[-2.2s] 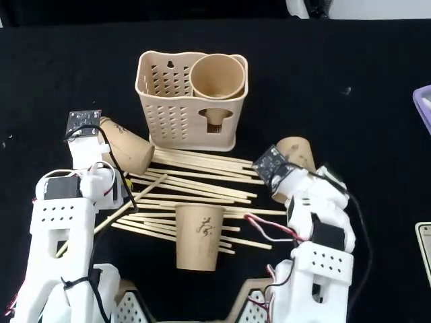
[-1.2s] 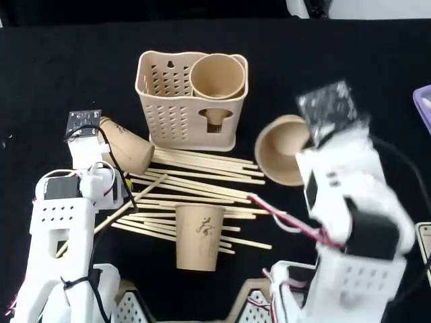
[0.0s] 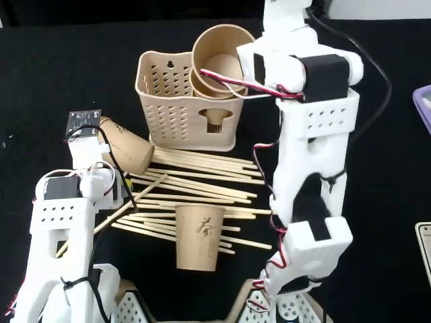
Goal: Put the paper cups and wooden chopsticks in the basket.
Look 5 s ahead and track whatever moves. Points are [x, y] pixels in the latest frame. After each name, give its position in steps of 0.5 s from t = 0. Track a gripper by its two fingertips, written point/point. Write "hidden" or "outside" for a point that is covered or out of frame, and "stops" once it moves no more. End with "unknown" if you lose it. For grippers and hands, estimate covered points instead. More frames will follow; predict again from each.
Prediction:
brown paper cup: [224, 59] [216, 71] [216, 76] stops
brown paper cup: [199, 236] [199, 236] [199, 236] [199, 236] [197, 241] [194, 249] [193, 251] [193, 252] [194, 255] [194, 259] [190, 222]
left gripper: [129, 188]/[124, 184] [129, 188]/[124, 184] [129, 188]/[124, 184] [118, 186]/[113, 183] [108, 185]/[102, 183] [102, 187]/[97, 185] stops
right gripper: [246, 67]/[260, 65] [234, 76]/[250, 72] [237, 88]/[258, 81] [224, 152]/[248, 139] [208, 204]/[227, 184] [200, 225]/[211, 199] [197, 239]/[203, 211] [196, 249]/[199, 220] [195, 251]/[198, 224] [195, 252]/[198, 227] [198, 229]/[201, 208]

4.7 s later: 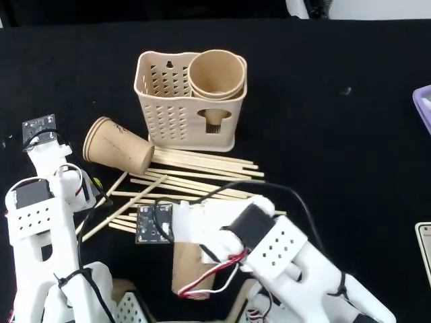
brown paper cup: [194, 260] [192, 213] [227, 132] [248, 51] [235, 36] [227, 54] [219, 68] [217, 72] stops
left gripper: [101, 188]/[96, 185] [101, 187]/[95, 184] [100, 185]/[95, 183] [100, 185]/[94, 182] [100, 185]/[94, 182] [100, 185]/[94, 182] [100, 185]/[94, 182] [100, 185]/[94, 182] [92, 169]/[87, 167] [95, 159]/[91, 155] [102, 151]/[100, 145]
right gripper: [195, 253]/[197, 229] [201, 220]/[205, 200] [238, 151]/[248, 134] [258, 71]/[272, 56] [246, 53]/[259, 40] [235, 66]/[249, 51] [214, 76]/[237, 55] [209, 67]/[244, 53] [232, 147]/[258, 133] [240, 180]/[260, 168] [242, 196]/[259, 185]

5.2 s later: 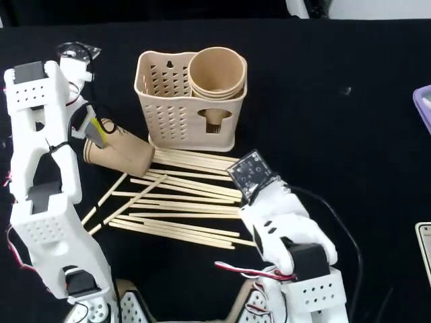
nested pair of paper cups: [119, 149] [111, 145] [117, 145] [127, 149] [128, 157] [140, 173] [144, 176] [146, 174] [149, 172] [151, 171] [153, 170]
wooden chopstick: [121, 211] [121, 211] [121, 211] [121, 211] [122, 212] [129, 214] stops
left gripper: [104, 147]/[103, 141] [89, 143]/[97, 138] [81, 145]/[89, 140] [91, 142]/[93, 135] [104, 136]/[106, 131] [111, 162]/[114, 154] [114, 166]/[118, 158] [121, 171]/[125, 160] [130, 178]/[133, 164] [139, 185]/[141, 168] [147, 178]/[145, 166]

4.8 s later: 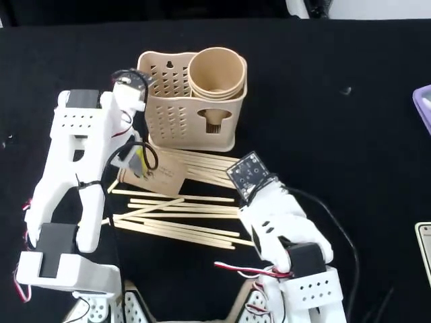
nested pair of paper cups: [152, 170] [154, 170] [154, 171] [154, 172] [157, 172] [172, 175] [185, 177] [185, 177] [185, 177] [193, 169] [189, 160]
wooden chopstick: [90, 214] [90, 214] [90, 214] [90, 214] [90, 214] [91, 213] [94, 210] [94, 210] [95, 208] [100, 202] [102, 199]
left gripper: [145, 179]/[145, 166] [151, 176]/[145, 166] [140, 174]/[140, 164] [129, 172]/[132, 162] [121, 172]/[124, 163] [144, 181]/[146, 170] [170, 193]/[170, 177] [177, 189]/[170, 177] [183, 185]/[175, 176] [189, 190]/[181, 169] [189, 194]/[180, 162]
right gripper: [242, 202]/[258, 192] [242, 202]/[258, 192] [242, 202]/[258, 192] [242, 202]/[258, 192] [242, 202]/[258, 192] [243, 199]/[258, 190] [243, 189]/[259, 182] stops

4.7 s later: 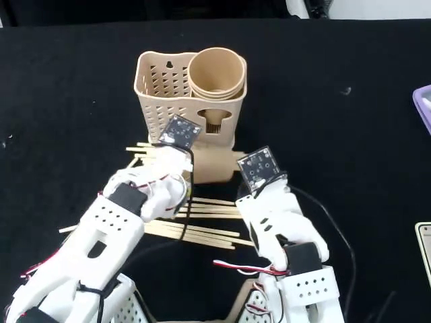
brown paper cup: [217, 76] [217, 76] [217, 76] [217, 76] [217, 76] [217, 76] [217, 76] [217, 76] [217, 76] [220, 68] [218, 72]
brown paper cup: [217, 73] [217, 73] [217, 73] [217, 73] [217, 73] [217, 73] [217, 73] [217, 73] [217, 73] [220, 65] [218, 69]
nested pair of paper cups: [199, 163] [183, 158] [166, 153] [179, 93] [193, 61] [193, 60] [191, 64] [204, 74] [210, 70] [216, 54] [216, 60]
left gripper: [191, 196]/[184, 165] [188, 192]/[177, 159] [185, 188]/[170, 154] [197, 148]/[177, 102] [209, 115]/[189, 70] [209, 112]/[190, 68] [205, 110]/[189, 69] [211, 116]/[193, 74] [225, 65]/[198, 54] [233, 33]/[204, 36] [232, 32]/[205, 35]
right gripper: [243, 189]/[259, 182] [246, 187]/[262, 180] [249, 185]/[265, 179] [263, 179]/[279, 176] [269, 177]/[285, 175] stops

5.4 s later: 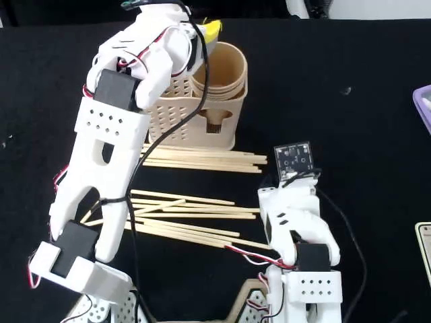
wooden chopstick: [130, 215] [130, 215] [130, 215] [130, 215] [130, 215] [130, 215] [129, 214] [126, 212] [122, 210] [119, 208] [115, 206]
left gripper: [221, 22]/[202, 24] [211, 42]/[194, 40] [223, 67]/[209, 65] [233, 60]/[219, 61] [201, 87]/[189, 88] [142, 151]/[134, 148] [96, 202]/[91, 197] [102, 204]/[97, 199] [108, 206]/[102, 202] [120, 207]/[114, 203] [129, 204]/[124, 200]
right gripper: [269, 177]/[285, 175] [269, 177]/[285, 175] [269, 177]/[285, 175] [269, 177]/[285, 175] [268, 176]/[284, 174] [266, 175]/[283, 173] [262, 178]/[278, 174] [243, 197]/[256, 185] [225, 217]/[235, 196] [214, 228]/[222, 203] [214, 228]/[222, 203]

